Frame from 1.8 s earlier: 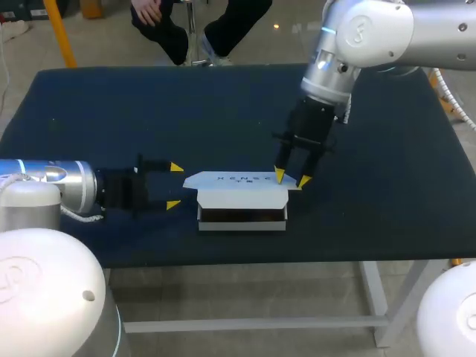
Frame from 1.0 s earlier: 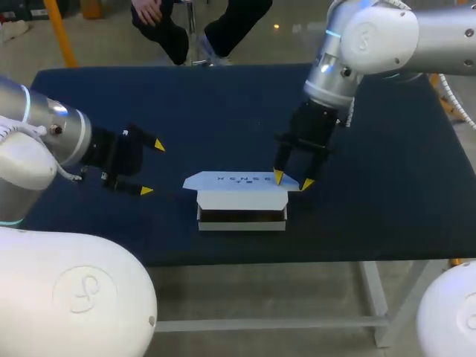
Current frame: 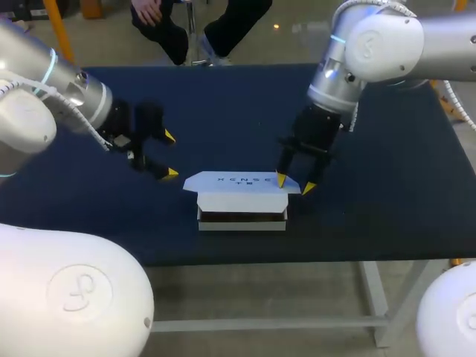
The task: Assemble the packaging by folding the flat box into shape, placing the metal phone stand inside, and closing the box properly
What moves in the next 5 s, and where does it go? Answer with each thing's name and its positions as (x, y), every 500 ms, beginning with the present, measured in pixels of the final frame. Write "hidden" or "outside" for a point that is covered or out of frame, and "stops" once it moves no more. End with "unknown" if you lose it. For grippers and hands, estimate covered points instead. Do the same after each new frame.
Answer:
robot's left gripper: (169, 156) (172, 153) (183, 149) (187, 148) (193, 158) (194, 157) (196, 168) (200, 177) (201, 183) (203, 188) (203, 192)

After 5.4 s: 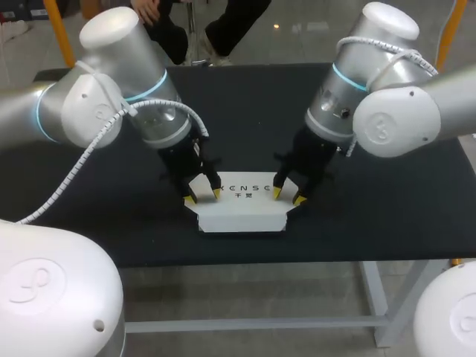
robot's left gripper: (204, 195) (204, 197) (202, 200) stops

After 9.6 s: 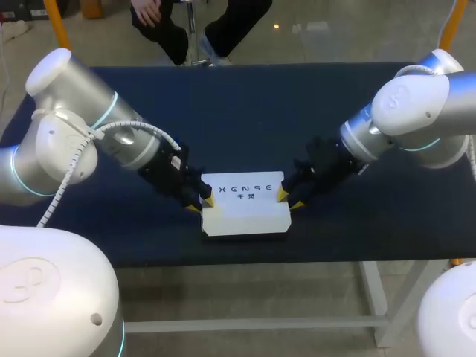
robot's left gripper: (203, 203) (204, 201) (203, 198) (202, 197) (202, 195) (203, 194) (203, 192) (204, 189) (203, 186) (202, 184) (201, 181)
robot's right gripper: (288, 201) (288, 198) (288, 195) (287, 195) (287, 193) (287, 192) (287, 190) (288, 188) (288, 185) (286, 183) (286, 181)

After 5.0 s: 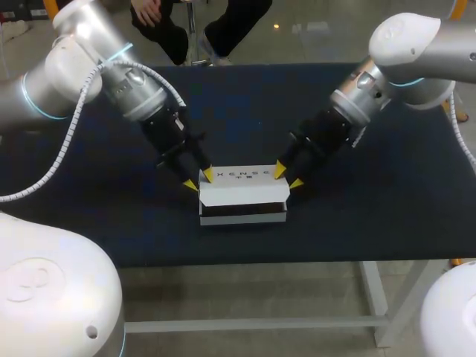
robot's left gripper: (201, 181) (201, 178) (201, 176) (200, 176) (200, 173) (201, 172) (199, 171) (198, 170) (198, 168) (198, 166) (198, 164)
robot's right gripper: (286, 181) (285, 179) (285, 176) (283, 175) (283, 174) (282, 173) (281, 172) (279, 170) stops

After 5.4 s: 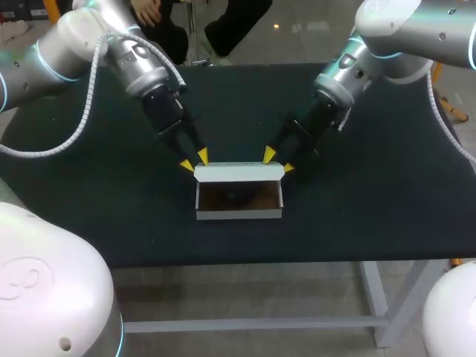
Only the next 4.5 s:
robot's left gripper: (197, 164) (197, 162) (197, 160) (196, 160) (194, 159) (194, 158) (193, 162) (193, 165) (193, 168) (193, 172)

